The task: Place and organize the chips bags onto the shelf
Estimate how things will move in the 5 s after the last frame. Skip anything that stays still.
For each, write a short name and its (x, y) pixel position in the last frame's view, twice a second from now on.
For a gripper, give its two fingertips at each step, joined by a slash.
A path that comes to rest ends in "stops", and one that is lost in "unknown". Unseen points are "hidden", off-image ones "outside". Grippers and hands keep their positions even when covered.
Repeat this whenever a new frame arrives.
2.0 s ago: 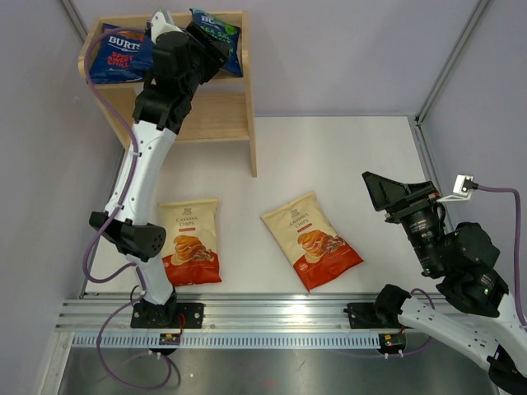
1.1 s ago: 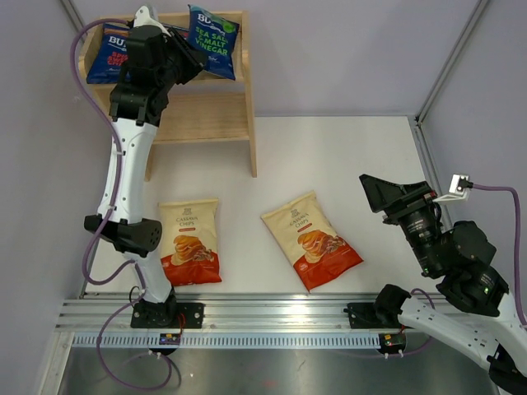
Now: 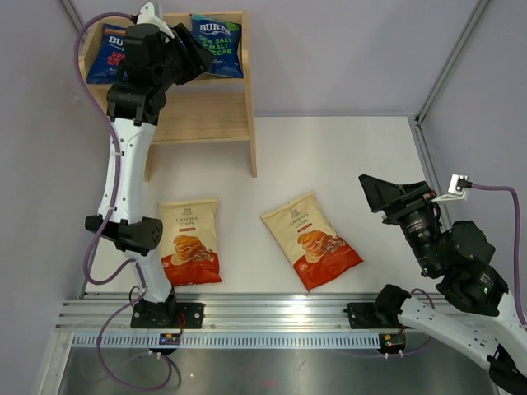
cream and red cassava chips bag: (189, 243) (189, 243) (189, 243) (189, 243) (189, 243) (189, 243) (191, 240) (208, 223) (231, 194) (254, 164) (252, 150)
robot's left gripper: (196, 63)/(211, 54) (169, 57)/(188, 46) (153, 110)/(184, 105) (168, 203)/(196, 200) (140, 225)/(170, 216) (141, 225)/(170, 217) (141, 225)/(170, 217) (144, 224)/(172, 216) (191, 211)/(209, 209) (220, 204)/(225, 212) (230, 204)/(231, 219)
robot's right gripper: (362, 174)/(373, 181) (360, 174)/(372, 181) (303, 191)/(331, 191) (301, 218)/(322, 218) (231, 231)/(249, 233) (203, 222)/(217, 226) (208, 228)/(208, 228) (221, 206)/(221, 206) (259, 178)/(259, 178) (275, 157)/(275, 157) (272, 145)/(272, 145)

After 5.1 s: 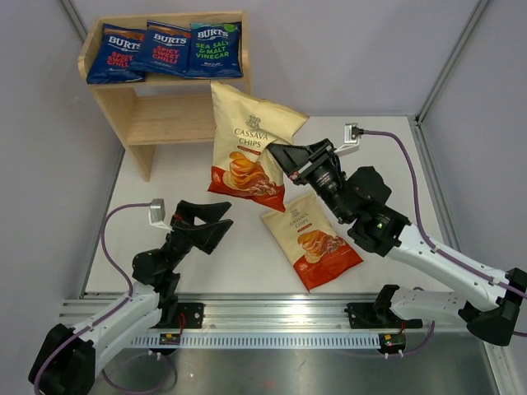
cream and red cassava chips bag: (251, 147) (238, 152) (237, 158) (239, 164) (236, 174) (219, 183) (190, 164) (167, 128) (157, 114) (154, 112) (153, 110)
robot's left gripper: (230, 203)/(231, 219) (242, 198)/(245, 209) (232, 191)/(234, 213) (225, 190)/(226, 199) (225, 198)/(226, 202) (206, 208)/(211, 207) (189, 186)/(195, 182) (170, 140)/(173, 134) (155, 133)/(156, 127) (150, 130)/(149, 124) (146, 138)/(146, 121)
robot's right gripper: (271, 144)/(271, 144) (261, 147)/(261, 147) (264, 153)/(264, 153) (269, 164)/(269, 164) (298, 164)/(299, 173) (328, 166)/(335, 177) (331, 170)/(340, 181) (346, 172)/(353, 182) (356, 172)/(362, 182) (363, 175)/(368, 184) (356, 174)/(366, 183)

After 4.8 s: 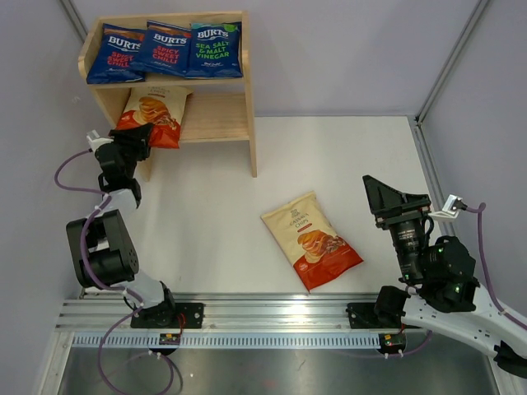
cream and red cassava chips bag: (311, 240) (311, 240) (311, 240) (311, 240) (310, 239) (307, 229) (317, 195) (328, 174) (336, 174) (344, 171) (332, 170)
robot's left gripper: (150, 133)/(150, 124) (142, 146)/(144, 123) (133, 159)/(138, 135) (157, 168)/(172, 151) (209, 202)/(227, 198) (217, 216)/(235, 213) (241, 227)/(255, 228) (277, 228)/(289, 231) (313, 214)/(322, 221) (324, 192)/(329, 194) (311, 193)/(312, 195)
robot's right gripper: (365, 175)/(370, 184) (309, 163)/(336, 168) (304, 185)/(329, 186) (312, 201)/(331, 207) (310, 212)/(316, 215) (316, 206)/(316, 206) (336, 171)/(336, 171) (359, 158)/(359, 158) (368, 161)/(368, 161) (373, 161)/(373, 161) (375, 159)/(370, 170)

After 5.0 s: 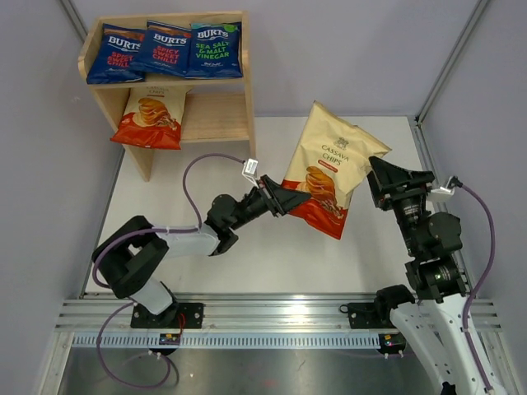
cream and red cassava chips bag: (331, 170) (326, 178) (317, 181) (318, 170) (315, 151) (314, 143) (318, 144) (311, 145) (299, 157) (267, 176) (232, 177)
robot's left gripper: (309, 192)/(310, 194) (303, 202)/(302, 205) (292, 205)/(293, 211) (275, 193)/(276, 216) (273, 196)/(272, 210) (275, 186)/(271, 202) (264, 179)/(259, 199) (275, 171)/(268, 191) (280, 176)/(279, 179) (249, 204)/(249, 207) (209, 205)/(212, 205)
robot's right gripper: (372, 157)/(369, 169) (334, 183)/(346, 173) (334, 191)/(337, 188) (339, 184)/(339, 184) (343, 160)/(343, 160) (343, 156)/(343, 156) (347, 158)/(347, 158) (339, 151)/(339, 151) (333, 158)/(333, 158) (353, 165)/(367, 163) (362, 168)/(381, 171)

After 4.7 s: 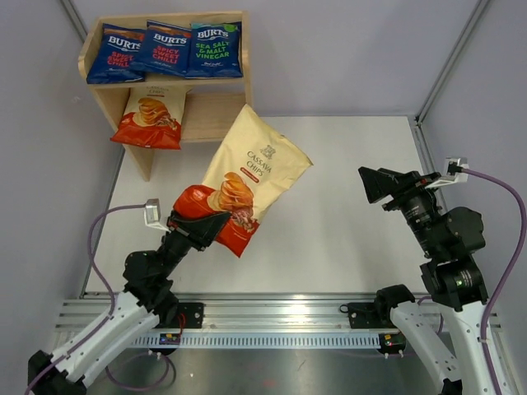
cream and red cassava chips bag: (244, 180) (222, 174) (200, 169) (195, 137) (205, 119) (213, 110) (217, 109) stops
robot's left gripper: (228, 208)/(229, 211) (203, 208)/(206, 207) (196, 193)/(199, 191) (194, 157)/(197, 155) (206, 130)/(209, 127) (215, 126)/(218, 122) (222, 130)/(230, 118) (199, 140)/(216, 120) (155, 157)/(180, 138) (123, 205)/(158, 197) (132, 221)/(167, 219)
robot's right gripper: (362, 167)/(380, 168) (362, 169)/(381, 172) (363, 170)/(382, 172) (367, 173)/(386, 174) (372, 177)/(389, 176) (376, 182)/(392, 180) (367, 181)/(383, 181) (347, 182)/(366, 183) (352, 179)/(379, 183) (360, 190)/(391, 192) (366, 203)/(398, 205)

